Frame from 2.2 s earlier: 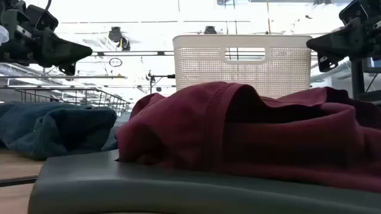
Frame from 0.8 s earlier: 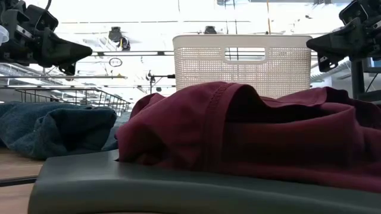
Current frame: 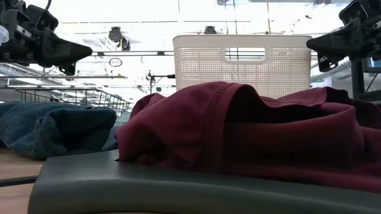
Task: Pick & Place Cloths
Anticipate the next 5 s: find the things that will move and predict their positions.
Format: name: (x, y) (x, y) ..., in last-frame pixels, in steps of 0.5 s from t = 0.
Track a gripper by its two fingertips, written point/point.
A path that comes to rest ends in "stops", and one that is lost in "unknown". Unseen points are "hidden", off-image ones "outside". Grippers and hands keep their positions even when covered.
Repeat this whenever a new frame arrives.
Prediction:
robot's left gripper: (91, 51)/(90, 50) (91, 51)/(90, 50) (91, 51)/(90, 50) (91, 51)/(90, 50) (92, 51)/(90, 50) (90, 23)/(88, 22) (94, 23)/(93, 22) (103, 11)/(102, 8) (137, 15)/(136, 13) (144, 10)/(144, 7) (126, 36)/(126, 34)
robot's right gripper: (307, 46)/(306, 46) (307, 46)/(306, 46) (306, 45)/(306, 45) (308, 14)/(308, 14) (310, 4)/(310, 4) outside stops

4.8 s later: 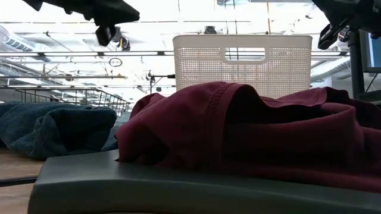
robot's left gripper: (139, 18)/(138, 15) (101, 54)/(102, 51) (104, 52)/(105, 49) (111, 56)/(112, 53) (88, 82)/(90, 80) (85, 96)/(87, 94) (63, 106)/(65, 104) (70, 105)/(72, 103) (72, 104)/(88, 86) (85, 81)/(96, 60) (75, 94)/(79, 82)

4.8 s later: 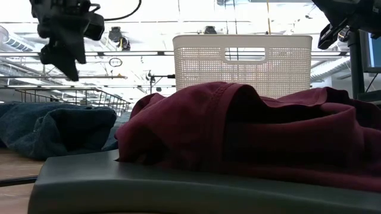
dark blue denim shorts: (55, 130) (55, 130) (53, 130) (53, 130) (58, 124) (75, 93) (119, 34) (133, 6) (95, 7) (94, 23) (93, 39)
robot's left gripper: (78, 83)/(84, 66) (65, 112)/(65, 108) (61, 127)/(54, 130) (70, 138)/(67, 139) (74, 115)/(73, 114) (104, 44)/(104, 43) outside outside outside outside outside

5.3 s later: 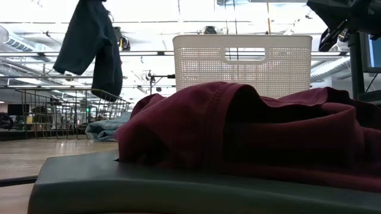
dark blue denim shorts: (93, 49) (76, 67) (99, 85) (80, 100) (82, 111) (81, 116) (81, 121) (79, 121) stops
robot's left gripper: outside (93, 12)/(93, 12) (100, 40)/(100, 40) (94, 62)/(94, 62) (96, 85)/(97, 86) (98, 97)/(101, 98) (95, 79)/(107, 84) (124, 37)/(130, 28) (128, 1)/outside outside outside

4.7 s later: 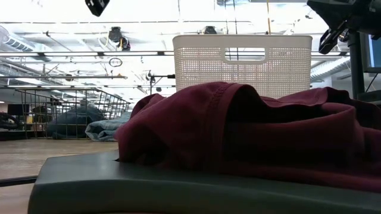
maroon garment: (253, 134) (253, 134) (253, 134) (253, 134) (253, 134) (254, 133) (255, 132) (241, 122) (164, 21) hidden hidden
robot's left gripper: outside outside (168, 9)/(168, 3) (161, 64)/(152, 57) (161, 88)/(144, 92) (172, 111)/(154, 124) (166, 119)/(165, 119) (173, 58)/(173, 58) outside outside outside

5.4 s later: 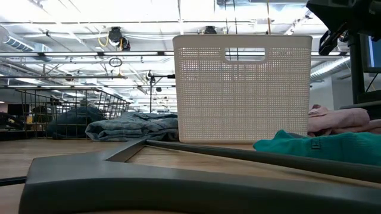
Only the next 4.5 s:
maroon garment: hidden (153, 7) (158, 12) (115, 45) (104, 60) (97, 82) (94, 103) (93, 109) stops
robot's left gripper: outside outside outside (123, 11)/(123, 11) (107, 26)/(107, 26) (102, 54)/(102, 54) (95, 90)/(95, 90) (103, 103)/(104, 104) (101, 96)/(104, 101) (104, 58)/(111, 59)

